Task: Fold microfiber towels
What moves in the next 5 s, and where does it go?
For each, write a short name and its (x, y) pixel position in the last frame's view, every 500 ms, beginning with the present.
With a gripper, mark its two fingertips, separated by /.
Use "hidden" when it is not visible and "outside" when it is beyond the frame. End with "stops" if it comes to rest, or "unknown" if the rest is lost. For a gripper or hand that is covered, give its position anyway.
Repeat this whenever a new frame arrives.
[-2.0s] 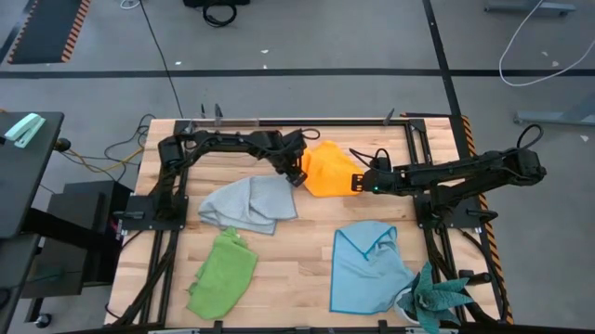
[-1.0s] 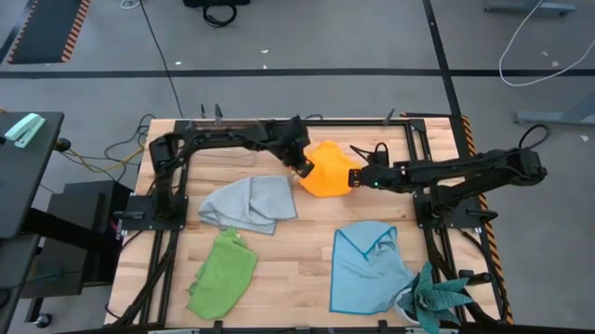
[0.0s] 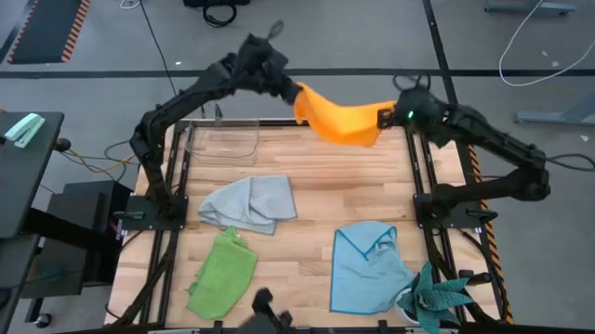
orange microfiber towel: (344, 120) (344, 106) (337, 144) (332, 160) (331, 163) (332, 158) (331, 154) (331, 150) stops
robot's left gripper: (301, 87)/(301, 87) (306, 98)/(306, 98) (299, 135)/(299, 135) (292, 169)/(292, 169) (296, 173)/(297, 173) (296, 150)/(296, 150) (292, 141)/(292, 141) stops
robot's right gripper: (397, 103)/(397, 103) (391, 101)/(391, 101) (380, 151)/(380, 151) (375, 174)/(375, 174) (372, 175)/(372, 175) (372, 156)/(372, 156) (370, 142)/(370, 142) (366, 138)/(366, 138) (364, 133)/(368, 133) (368, 126)/(376, 127) (363, 130)/(370, 131)

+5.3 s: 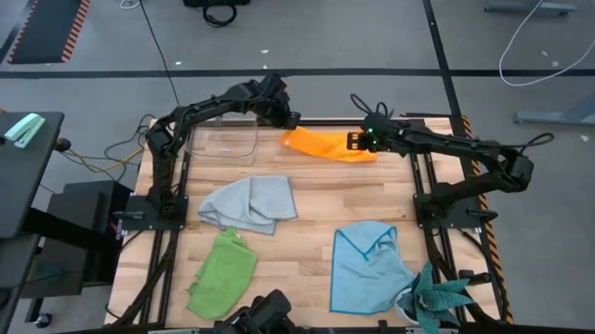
orange microfiber towel: (330, 146) (327, 144) (329, 145) (331, 151) (336, 157) stops
robot's left gripper: (293, 128)/(293, 128) (293, 141)/(294, 141) (292, 149)/(293, 149) (292, 152)/(293, 152) (300, 154)/(300, 154) (316, 153)/(316, 153) (319, 151)/(319, 151) (323, 149)/(323, 149) (326, 150)/(326, 150) (326, 148)/(326, 148) (317, 141)/(318, 142)
robot's right gripper: (357, 143)/(360, 143) (354, 165)/(354, 165) (350, 150)/(350, 150) (361, 170)/(361, 170) (347, 161)/(347, 161) (321, 162)/(324, 162) (316, 165)/(321, 165) (315, 165)/(322, 164) (318, 160)/(323, 159) (322, 161)/(322, 161) (338, 157)/(338, 157)

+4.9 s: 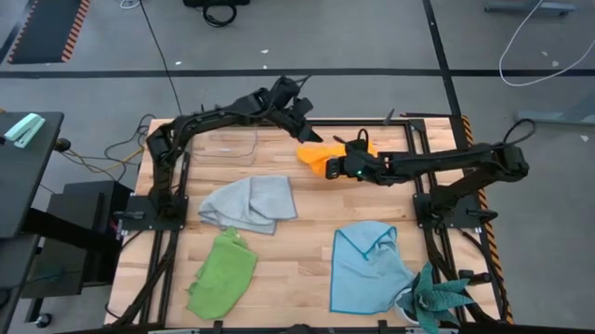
orange microfiber towel: (338, 159) (346, 160) (350, 155) (351, 156) (349, 158) (350, 158) (353, 157) (351, 162) (347, 170) (349, 174) (349, 179)
robot's left gripper: (321, 141)/(322, 142) (301, 152)/(303, 156) (311, 153)/(313, 159) (320, 147)/(324, 154) (317, 124)/(321, 129) (328, 143)/(330, 146) (334, 133)/(337, 136) (338, 145)/(342, 151) (335, 135)/(339, 140) (338, 132)/(340, 133) (342, 139)/(344, 145)
robot's right gripper: (333, 159)/(333, 159) (347, 142)/(347, 142) (341, 133)/(342, 133) (340, 133)/(340, 133) (340, 138)/(340, 138) (351, 120)/(351, 120) (352, 128)/(352, 128) (348, 136)/(348, 136) (350, 142)/(350, 142) stops

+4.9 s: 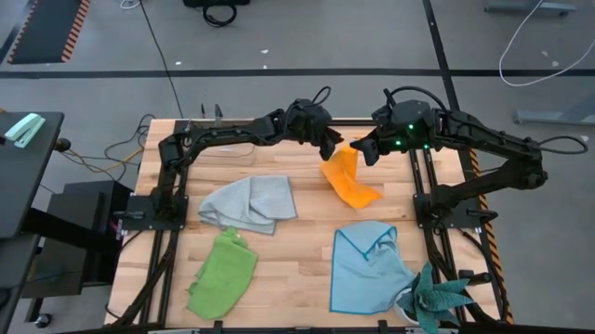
orange microfiber towel: (349, 178) (351, 181) (350, 190) (363, 188) (365, 192) (366, 195) stops
robot's left gripper: (341, 137)/(344, 141) (343, 152)/(345, 161) (347, 164)/(347, 172) (349, 165)/(349, 173) (355, 165)/(355, 172) (358, 180)/(357, 187) (358, 174)/(358, 183) (358, 189)/(357, 198) (357, 179)/(357, 188) (358, 187)/(358, 196) (355, 188)/(355, 196)
robot's right gripper: (351, 144)/(351, 144) (350, 147)/(350, 147) (359, 168)/(359, 168) (389, 167)/(389, 167) (386, 180)/(386, 180) (385, 190)/(385, 190) (382, 196)/(382, 196) (377, 194)/(377, 194) (371, 196)/(371, 196) stops

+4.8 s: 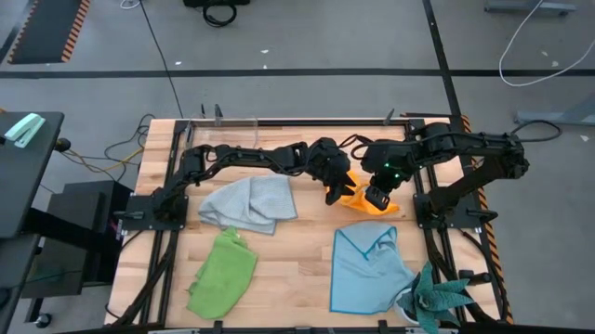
robot's left gripper: (355, 187)/(355, 195) (357, 188)/(356, 197) (360, 177)/(361, 184) (355, 161)/(355, 162) (352, 184)/(352, 186) (343, 172)/(344, 178) (347, 179)/(348, 187) (346, 165)/(349, 174) (346, 157)/(350, 165) (349, 152)/(351, 156) (352, 158)/(353, 160)
robot's right gripper: (368, 193)/(368, 193) (367, 193)/(367, 193) (365, 192)/(365, 192) (366, 189)/(366, 189) (366, 172)/(366, 172) (367, 165)/(367, 165) (364, 161)/(364, 161) (360, 162)/(360, 162) (358, 169)/(358, 169) stops

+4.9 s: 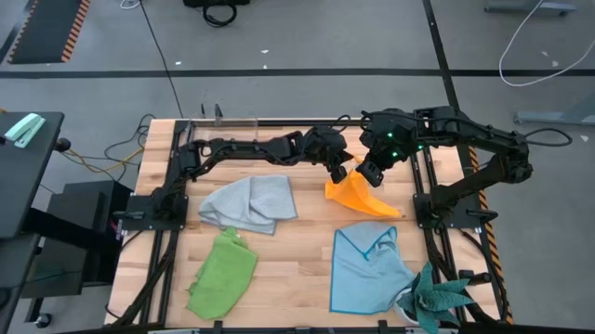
orange microfiber towel: (357, 194) (357, 194) (357, 195) (356, 197) (356, 198) (356, 198) (354, 183) (349, 163) (346, 143) (342, 130) (336, 119)
robot's left gripper: (352, 157)/(352, 157) (349, 156)/(352, 163) (351, 151)/(354, 161) (352, 152)/(354, 162) (351, 148)/(354, 158) (353, 151)/(354, 153) (343, 137)/(343, 137) (326, 116)/(326, 116) (308, 101)/(308, 101) (300, 93)/(300, 93) (289, 72)/(289, 72)
robot's right gripper: (357, 170)/(357, 170) (357, 170)/(357, 170) (355, 170)/(355, 170) (355, 171)/(355, 171) (355, 171)/(355, 171) (355, 171)/(355, 171) (359, 165)/(359, 165) (373, 160)/(373, 160) (383, 142)/(383, 142) (382, 117)/(382, 117) (379, 94)/(379, 94)

